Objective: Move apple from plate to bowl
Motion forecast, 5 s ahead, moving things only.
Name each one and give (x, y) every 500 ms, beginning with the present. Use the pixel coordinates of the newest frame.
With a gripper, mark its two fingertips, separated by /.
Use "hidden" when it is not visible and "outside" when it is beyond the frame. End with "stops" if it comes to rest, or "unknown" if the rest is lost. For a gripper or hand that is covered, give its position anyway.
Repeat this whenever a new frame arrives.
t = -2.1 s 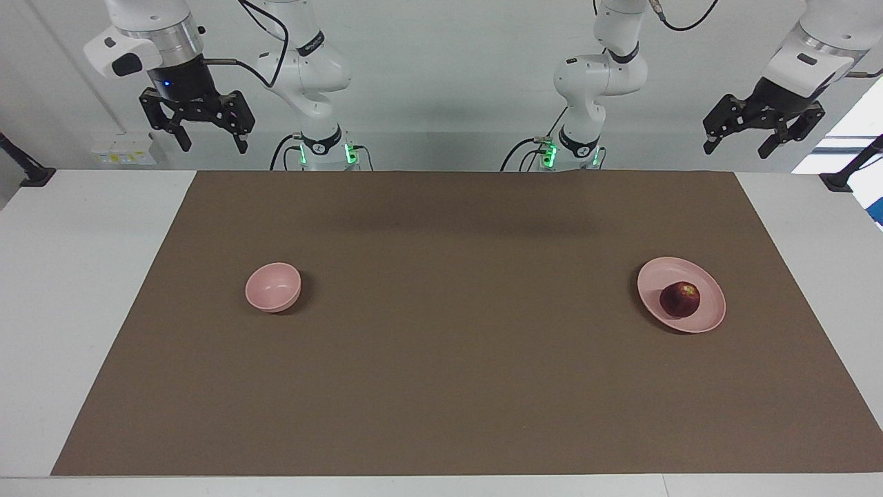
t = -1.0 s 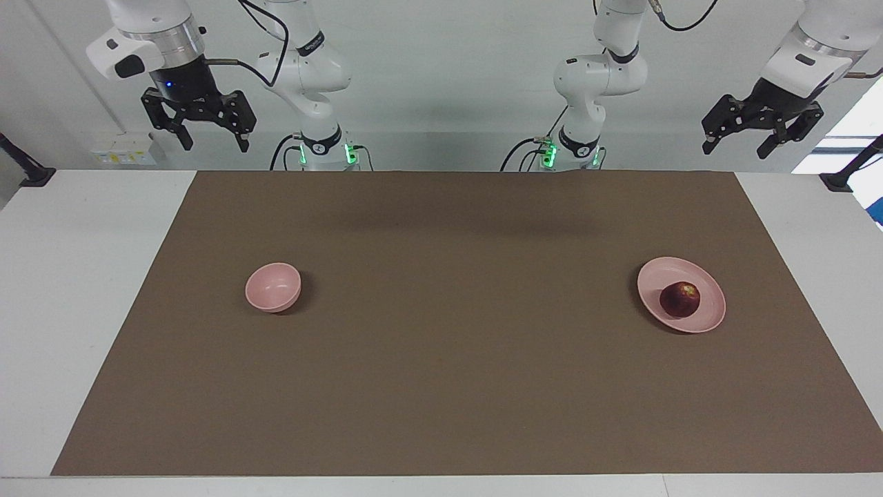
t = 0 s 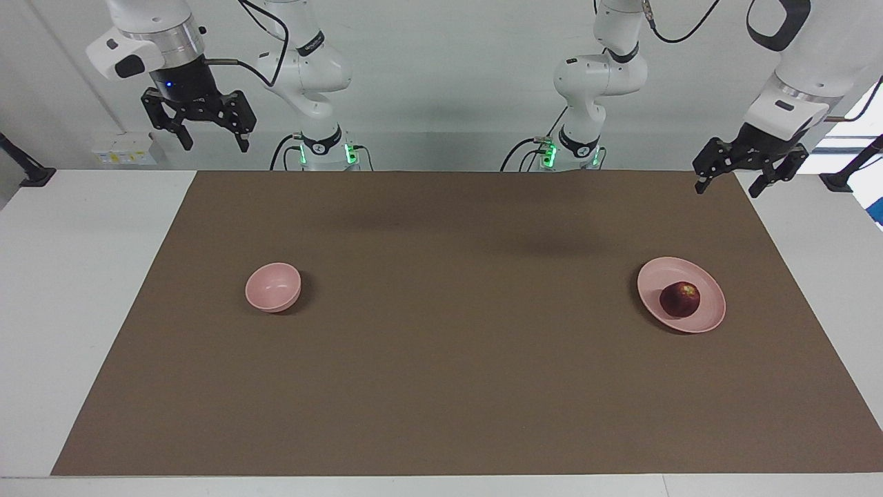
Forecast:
dark red apple: (679, 298) (679, 298) (679, 298) (679, 298) (679, 298) (679, 298) (679, 298) (674, 279) (609, 254) (542, 238) (499, 227)
robot's left gripper: (701, 191)/(751, 194) (679, 225)/(726, 231) (669, 243)/(714, 250) (663, 270)/(705, 276) (667, 294)/(709, 299) (664, 296)/(700, 300) (666, 296)/(695, 300) (664, 276)/(695, 281) (598, 246)/(628, 255) (530, 230)/(555, 241) (492, 217)/(514, 230)
robot's right gripper: (191, 146)/(243, 148) (191, 146)/(243, 148) (191, 146)/(243, 148) (191, 146)/(244, 148) (191, 146)/(243, 148) (191, 146)/(243, 148) (191, 146)/(243, 148) (191, 146)/(244, 148) (191, 146)/(244, 148) (213, 150)/(261, 151) (253, 151)/(292, 155)

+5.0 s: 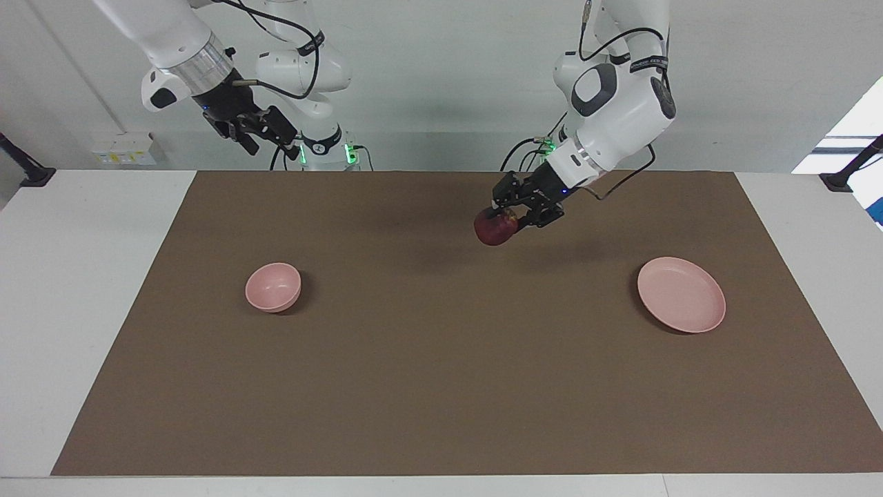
dark red apple: (495, 226) (466, 220) (450, 215) (439, 208) (436, 206) (436, 206) (436, 206) (436, 206) (434, 207) (410, 212) (364, 227)
robot's left gripper: (489, 217)/(512, 230) (462, 210)/(483, 224) (447, 202)/(466, 218) (435, 194)/(454, 210) (431, 192)/(450, 209) (431, 192)/(450, 209) (431, 193)/(450, 209) (431, 193)/(450, 209) (431, 191)/(451, 209) (433, 188)/(461, 211) (479, 197)/(512, 212)
robot's right gripper: (256, 151)/(294, 156) (295, 162)/(321, 173) (339, 181)/(354, 202) (379, 195)/(391, 219) (403, 194)/(417, 219) (411, 192)/(427, 217) (423, 194)/(440, 220) (427, 199)/(441, 220) (427, 199)/(441, 220) (407, 205)/(420, 225) (353, 223)/(376, 236)

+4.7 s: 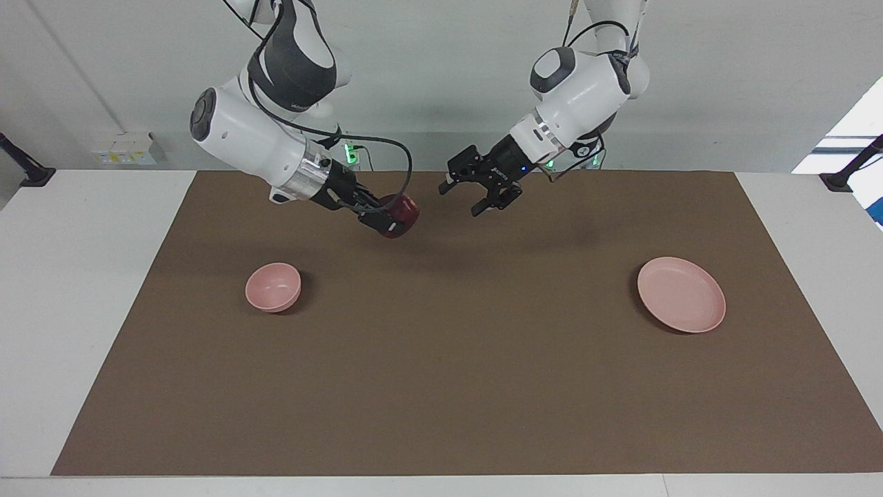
dark red apple: (396, 215) (344, 235) (286, 269) (270, 281) (271, 283) stops
robot's left gripper: (443, 192)/(472, 212) (509, 203)/(545, 215) (592, 214)/(636, 221) (648, 175)/(697, 181) (661, 155)/(711, 160) (677, 145)/(728, 150) (675, 141)/(725, 147) (676, 141)/(727, 148) (680, 136)/(732, 141) stops
robot's right gripper: (385, 211)/(401, 229) (331, 233)/(358, 242) (262, 274)/(296, 272) (253, 285)/(285, 282) (257, 285)/(288, 282) (257, 287)/(289, 284) (258, 290)/(290, 287) (259, 290)/(290, 288) (254, 289)/(292, 286) (234, 280)/(276, 277) (206, 227)/(255, 225)

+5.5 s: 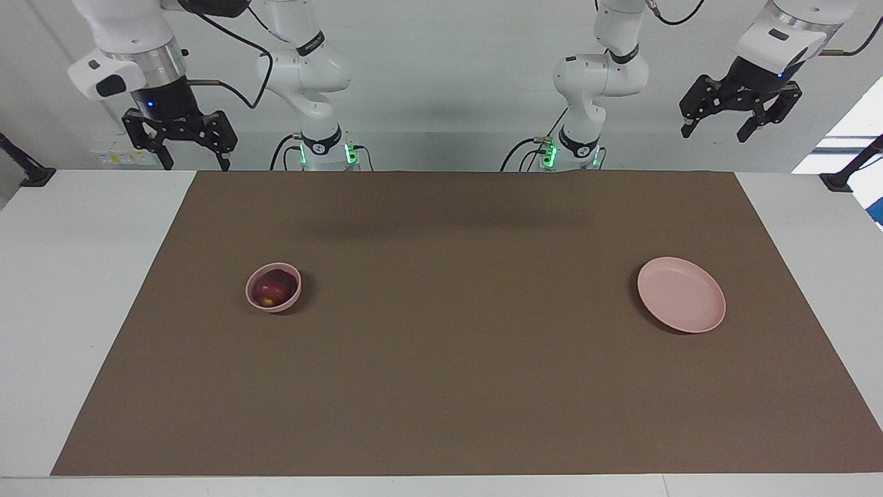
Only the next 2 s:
robot's right gripper: (170, 164)/(223, 166) (175, 149)/(228, 150) (183, 144)/(235, 144) stops

